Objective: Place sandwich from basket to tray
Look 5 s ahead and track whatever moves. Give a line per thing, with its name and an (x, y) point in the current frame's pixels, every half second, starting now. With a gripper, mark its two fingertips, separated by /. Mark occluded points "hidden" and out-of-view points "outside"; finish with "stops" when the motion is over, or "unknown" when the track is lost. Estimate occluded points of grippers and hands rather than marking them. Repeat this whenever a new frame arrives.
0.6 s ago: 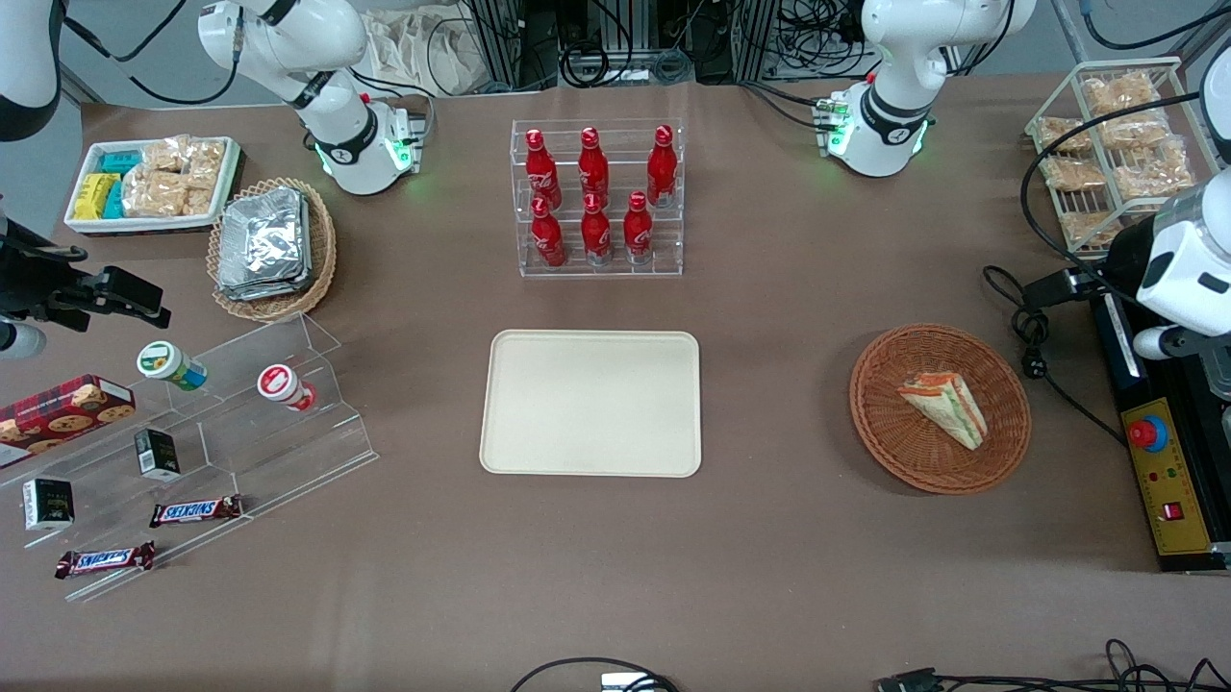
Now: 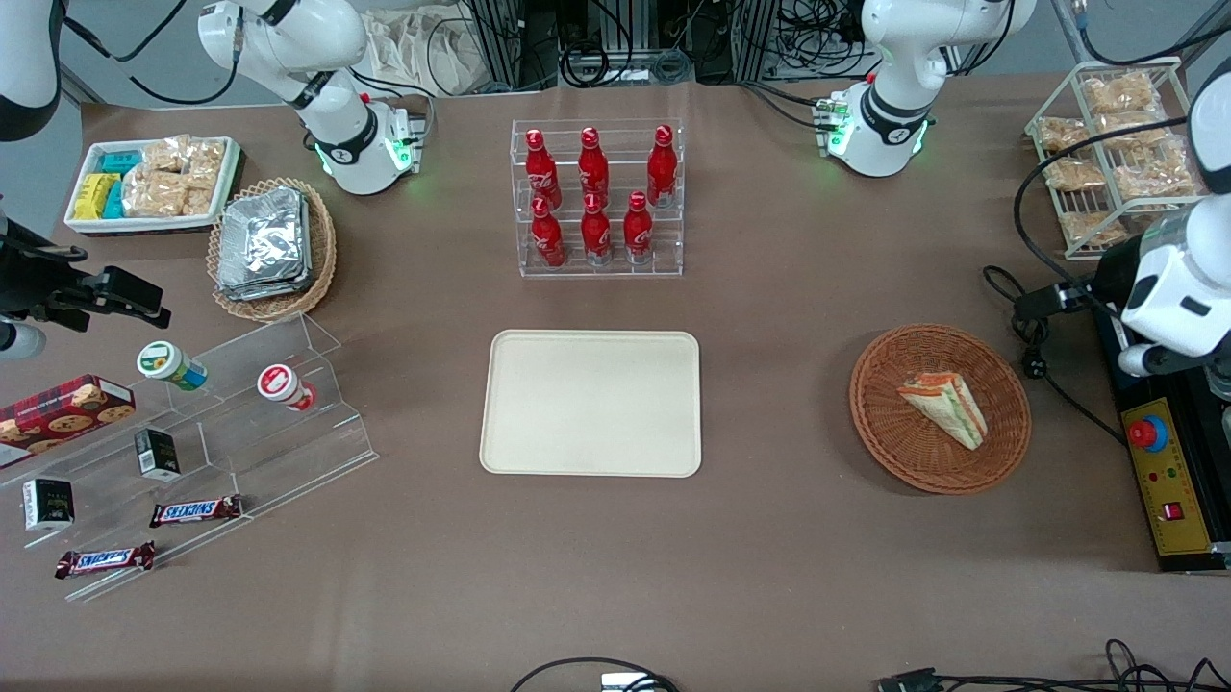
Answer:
wrapped triangular sandwich: (946, 408) (946, 408) (946, 408) (946, 408) (946, 408) (946, 408) (950, 403) (860, 395) (734, 405) (680, 413) (669, 413)
gripper: (1020, 313)/(1090, 295) (984, 361)/(1040, 332) (948, 403)/(988, 365) (933, 406)/(969, 368) (924, 404)/(958, 366) (937, 404)/(950, 388) (948, 388)/(960, 379) (866, 372)/(878, 368) (733, 377)/(743, 377) (664, 389)/(673, 390) (661, 393)/(686, 395)

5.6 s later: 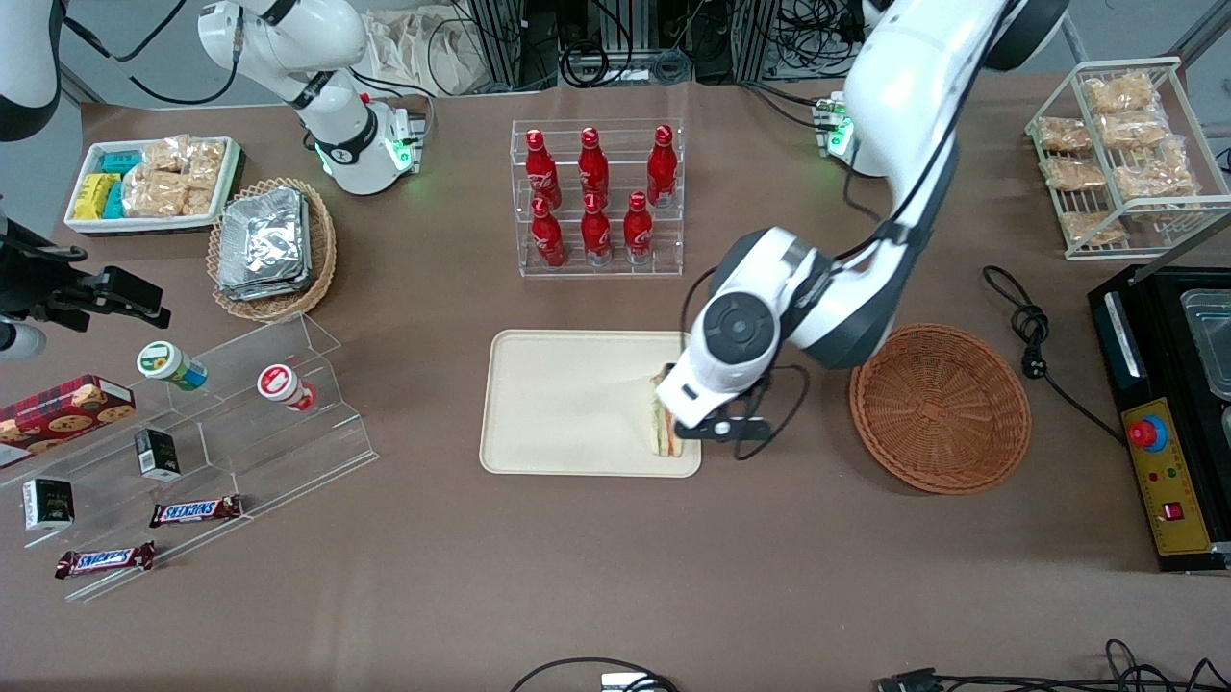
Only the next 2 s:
gripper: (684, 387)/(741, 387) (783, 335)/(844, 332) (926, 303)/(995, 302) (954, 311)/(1029, 311) unknown

